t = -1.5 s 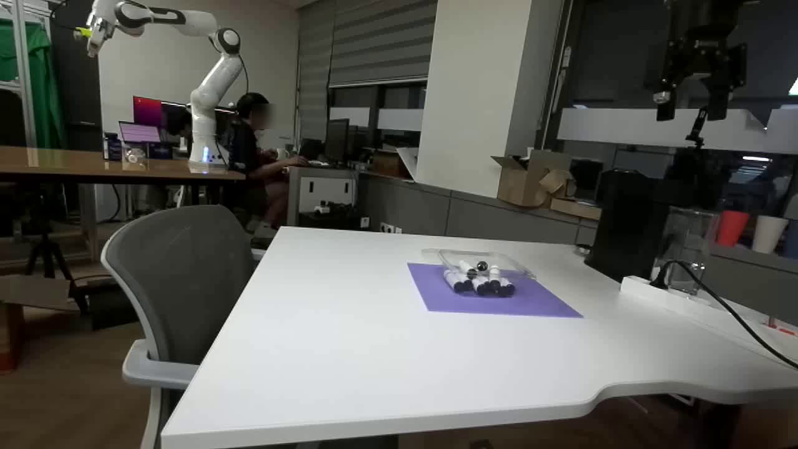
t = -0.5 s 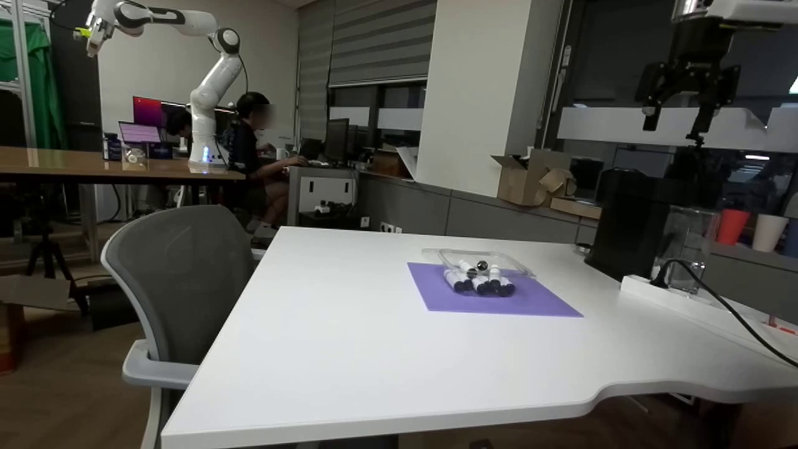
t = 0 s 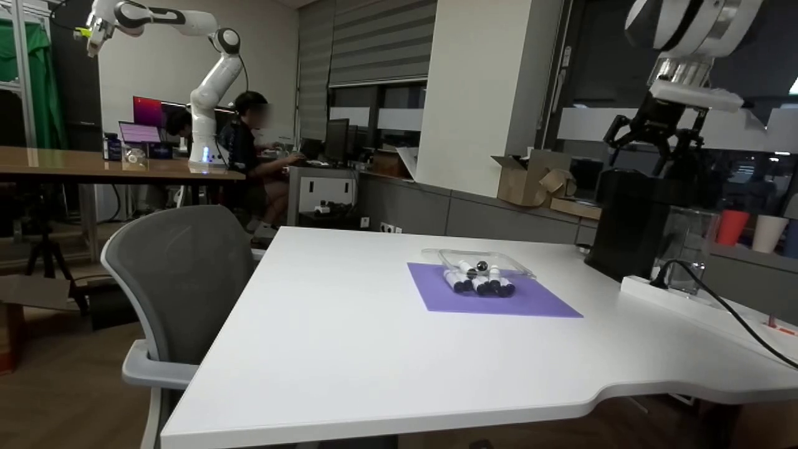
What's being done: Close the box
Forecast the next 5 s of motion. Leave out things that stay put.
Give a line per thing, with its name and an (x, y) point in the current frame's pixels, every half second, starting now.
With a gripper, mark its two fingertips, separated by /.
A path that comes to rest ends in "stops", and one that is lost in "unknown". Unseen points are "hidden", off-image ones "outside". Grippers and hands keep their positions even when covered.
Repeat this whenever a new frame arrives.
gripper: (653, 174)/(612, 165) (621, 219)/(584, 207) (618, 226)/(581, 214) (615, 228)/(579, 215) (587, 242)/(554, 229) (554, 257)/(523, 243) (540, 270)/(508, 256) (525, 272)/(495, 259) (511, 264)/(485, 246) (507, 258)/(482, 239) (500, 251)/(476, 232)

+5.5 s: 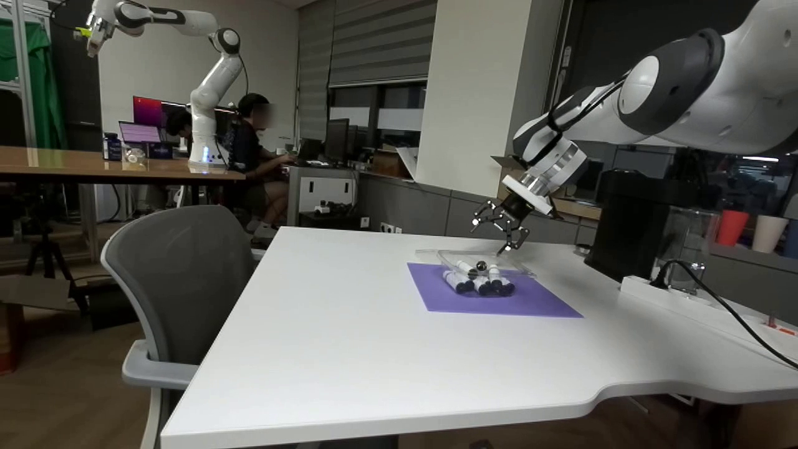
gripper: (497, 255)/(473, 235) (493, 255)/(469, 236) (477, 243)/(454, 227) (469, 243)/(446, 231) (462, 241)/(439, 229) (464, 246)/(440, 235) (465, 246)/(440, 235) (464, 245)/(439, 234) (463, 247)/(438, 237) (461, 251)/(436, 241) (457, 240)/(433, 229)

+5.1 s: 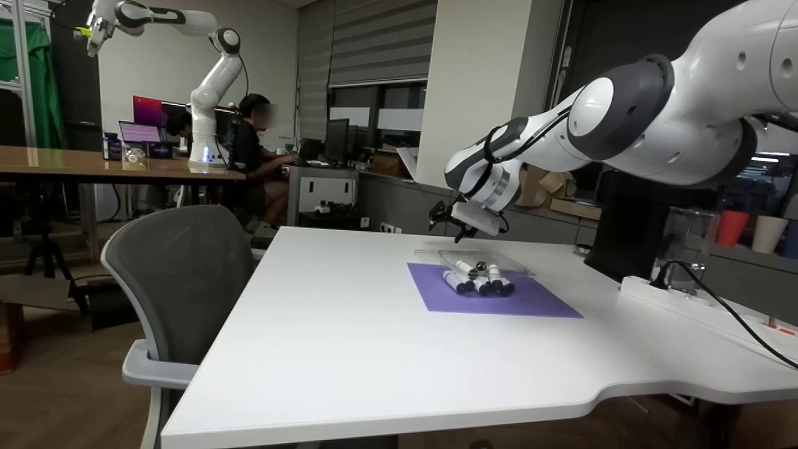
gripper: (456, 240)/(432, 229) (449, 244)/(426, 233) (447, 248)/(423, 238) (450, 252)/(426, 241) (455, 258)/(430, 246) (456, 252)/(432, 238) (453, 233)/(431, 215) (447, 216)/(428, 193) (448, 200)/(429, 176) (459, 185)/(439, 160) (477, 194)/(455, 172)

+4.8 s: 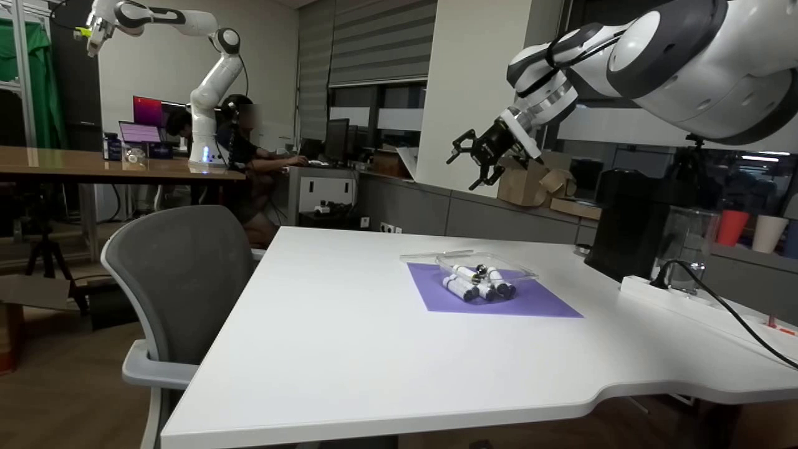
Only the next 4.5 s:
clear plastic box of markers: (471, 272) (471, 272) (471, 272) (471, 272) (471, 272) (470, 267) (468, 259) (466, 250) (471, 248) (483, 275)
gripper: (470, 189)/(449, 165) (485, 213)/(462, 194) (493, 258)/(470, 240) (479, 264)/(458, 242) (462, 257)/(446, 232) (457, 237)/(451, 208) (457, 228)/(456, 197) (457, 224)/(458, 189) (465, 216)/(467, 180) (476, 209)/(477, 175)

